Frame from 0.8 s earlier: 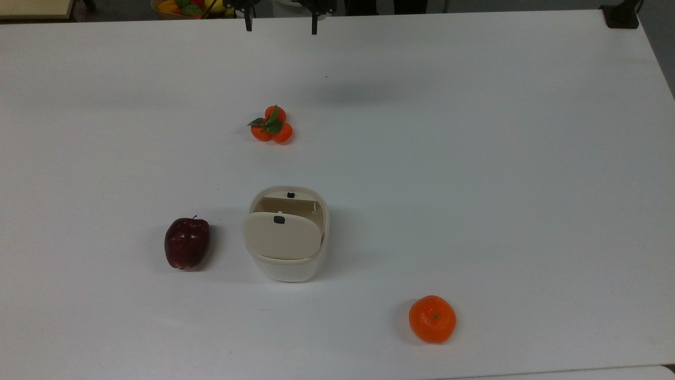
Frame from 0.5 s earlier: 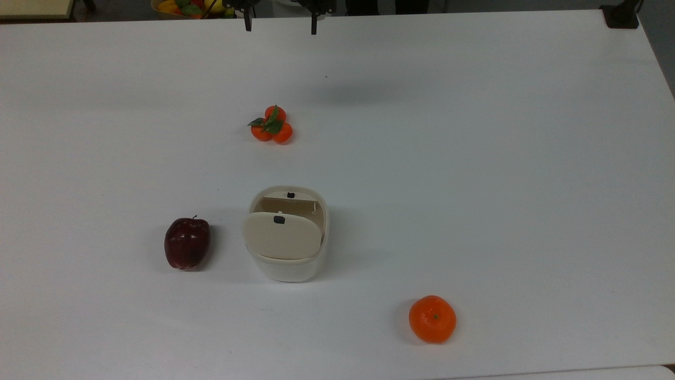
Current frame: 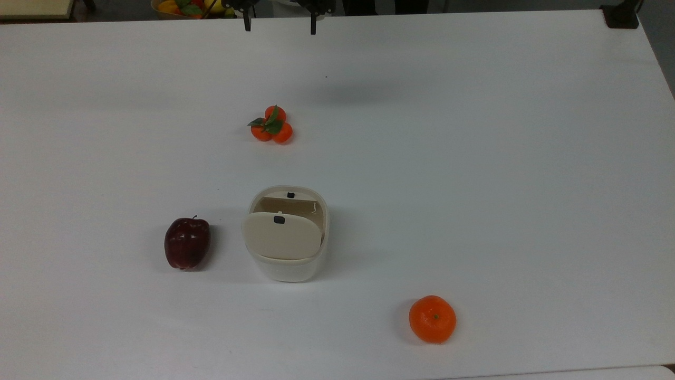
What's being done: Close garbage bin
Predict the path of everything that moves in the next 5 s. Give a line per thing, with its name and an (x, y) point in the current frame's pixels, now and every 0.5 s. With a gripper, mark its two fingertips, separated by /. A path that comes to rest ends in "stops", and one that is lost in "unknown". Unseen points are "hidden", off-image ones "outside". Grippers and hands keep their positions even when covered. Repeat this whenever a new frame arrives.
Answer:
gripper: (253, 29)/(311, 32) (253, 29)/(311, 32) (274, 37)/(291, 37) (282, 44)/(283, 44) (281, 93)/(282, 93) (268, 150)/(268, 150) (255, 189)/(256, 189) (252, 215)/(253, 215) (257, 229)/(258, 229) (258, 225)/(259, 225) (268, 206)/(268, 206)

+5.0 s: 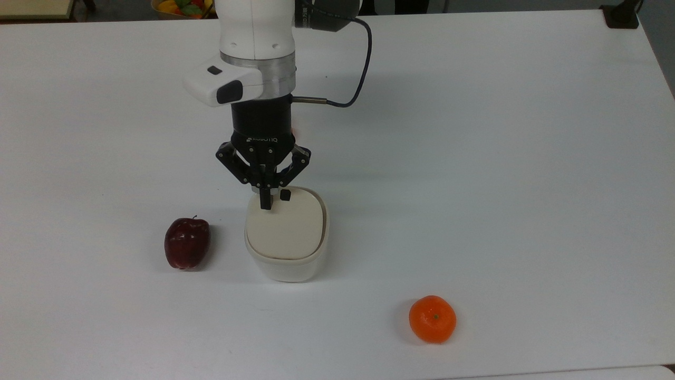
gripper: (267, 207)/(267, 207) (273, 205)/(274, 205) (282, 209)/(283, 209) (285, 210)/(286, 210) (285, 211)/(286, 211) (285, 211)/(286, 211) (285, 211)/(286, 211) (285, 211)/(286, 211) (283, 168)/(283, 169) (299, 92)/(300, 92) (296, 41)/(298, 41)

